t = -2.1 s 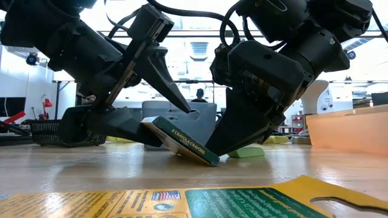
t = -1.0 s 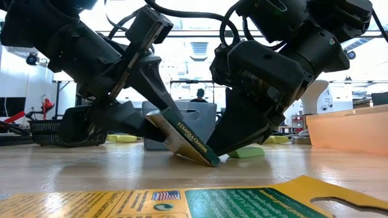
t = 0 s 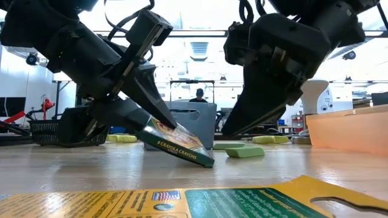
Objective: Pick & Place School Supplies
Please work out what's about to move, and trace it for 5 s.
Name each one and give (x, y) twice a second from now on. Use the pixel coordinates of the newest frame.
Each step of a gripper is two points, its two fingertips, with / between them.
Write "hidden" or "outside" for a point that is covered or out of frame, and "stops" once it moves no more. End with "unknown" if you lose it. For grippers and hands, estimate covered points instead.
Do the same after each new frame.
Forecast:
yellow and green crayon box: (175, 142) (175, 138) (182, 132) (186, 159) stops
robot's left gripper: (165, 134)/(172, 126) (166, 127)/(172, 120) (174, 80)/(179, 72) (175, 66)/(177, 63) (150, 91)/(149, 89) (157, 111)/(160, 108) (159, 111)/(162, 108) (159, 111)/(161, 108) (157, 114)/(167, 102) (151, 122)/(170, 100) (150, 123)/(168, 102)
robot's right gripper: (225, 134)/(225, 135) (242, 123)/(243, 124) (272, 127)/(273, 126) (276, 116)/(277, 116) (261, 103)/(262, 105) (222, 106)/(222, 107) (210, 134)/(211, 134) (210, 132)/(211, 133) (210, 132)/(211, 133) (211, 134)/(212, 135) (215, 139)/(216, 140)

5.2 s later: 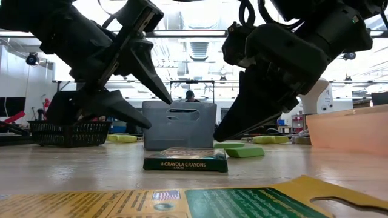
yellow and green crayon box: (186, 159) (169, 161) (190, 160) (193, 159) (197, 160) (203, 160) (210, 161) (211, 161) (211, 161) (211, 161) (206, 162)
green eraser: (245, 152) (245, 152) (245, 152) (247, 152) (249, 152) (251, 152) stops
robot's left gripper: (149, 124)/(168, 102) (149, 124)/(168, 103) (141, 130)/(162, 106) (142, 130)/(163, 106) (155, 133)/(176, 107) stops
robot's right gripper: (215, 139)/(216, 140) (204, 159)/(205, 159) (222, 161)/(223, 161) (229, 167)/(230, 166) (231, 172)/(232, 171) (230, 166)/(231, 165) (228, 139)/(228, 139) (239, 141)/(238, 142) (241, 142)/(240, 143) (250, 151)/(248, 151) (242, 147)/(240, 148)

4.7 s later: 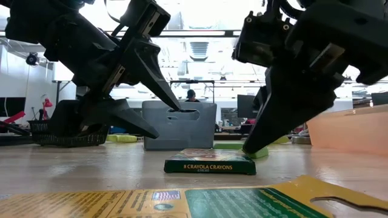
yellow and green crayon box: (211, 161) (202, 162) (203, 159) (239, 139) (250, 131) (245, 131) (239, 131) (227, 131) (209, 129) (203, 128) (201, 128)
robot's left gripper: (156, 133)/(176, 108) (157, 132)/(177, 107) (159, 129)/(179, 104) (160, 129)/(179, 104) (167, 121)/(186, 94) (171, 118)/(190, 91) (172, 118)/(190, 91) (173, 118)/(191, 90) (174, 118)/(192, 91) (177, 114)/(195, 87) (189, 100)/(205, 71)
robot's right gripper: (248, 150)/(247, 151) (235, 161)/(234, 161) (249, 171)/(248, 171) (267, 184)/(265, 184) (258, 178)/(257, 177) (245, 165)/(244, 164) (239, 159)/(238, 158) (233, 135)/(232, 136) (225, 126)/(225, 127) (219, 120)/(219, 122) (217, 120)/(217, 121)

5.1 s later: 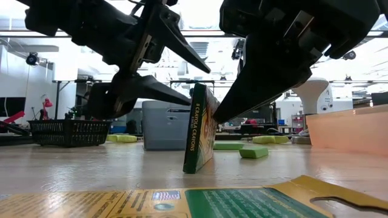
yellow and green crayon box: (201, 128) (199, 128) (196, 128) (194, 128) (193, 128) (190, 130) (185, 134) (180, 137) (184, 138) (187, 138) (190, 118)
robot's left gripper: (189, 101)/(206, 72) (186, 108)/(203, 81) (190, 119)/(208, 94) (196, 113)/(213, 86) (192, 117)/(210, 91) (187, 122)/(206, 95) (176, 134)/(196, 109) (178, 131)/(193, 112) (183, 125)/(189, 117) (183, 124)/(189, 117) (190, 109)/(193, 105)
robot's right gripper: (217, 120)/(217, 121) (212, 115)/(212, 116) (210, 112)/(210, 114) (208, 111)/(208, 112) (205, 109)/(206, 110) (205, 109)/(206, 110) (206, 109)/(206, 109) (207, 109)/(208, 110) (208, 109)/(208, 110) (211, 112)/(212, 112) (215, 114)/(215, 114)

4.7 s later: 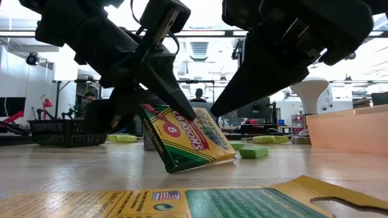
yellow and green crayon box: (188, 137) (192, 105) (180, 51) (171, 57) (169, 96) (170, 119) (171, 122) (174, 126) (182, 135) (185, 139) (185, 139)
robot's left gripper: (185, 122)/(191, 116) (192, 93)/(195, 88) (186, 30)/(188, 25) (165, 43)/(167, 41) (168, 85)/(171, 83) (167, 109)/(170, 108) (166, 109)/(171, 107) (179, 92)/(185, 87) (190, 62)/(195, 57) (185, 18)/(187, 9) (131, 15)/(128, 6)
robot's right gripper: (215, 114)/(215, 114) (216, 113)/(216, 114) (218, 113)/(218, 113) (216, 111)/(216, 112) (218, 116)/(218, 116) (219, 126)/(219, 126) (219, 126)/(219, 126) (219, 126)/(219, 126) (220, 126)/(219, 126) (300, 118)/(285, 126) outside/(318, 8)

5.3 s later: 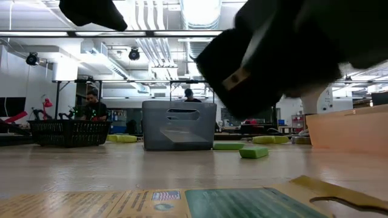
yellow and green crayon box: (176, 211) (177, 212) (148, 192) (169, 165) (176, 160) (174, 159) (174, 159) (179, 167) (186, 177) (192, 184) (196, 178)
robot's right gripper: (304, 58)/(259, 85) (278, 203)/(242, 210) (200, 201)/(194, 201) (197, 159)/(194, 157) (202, 150)/(199, 148) (145, 93)/(148, 94) (157, 129)/(160, 128) (161, 158)/(164, 156) (176, 181)/(173, 178) (212, 191)/(199, 188) (219, 64)/(210, 71)

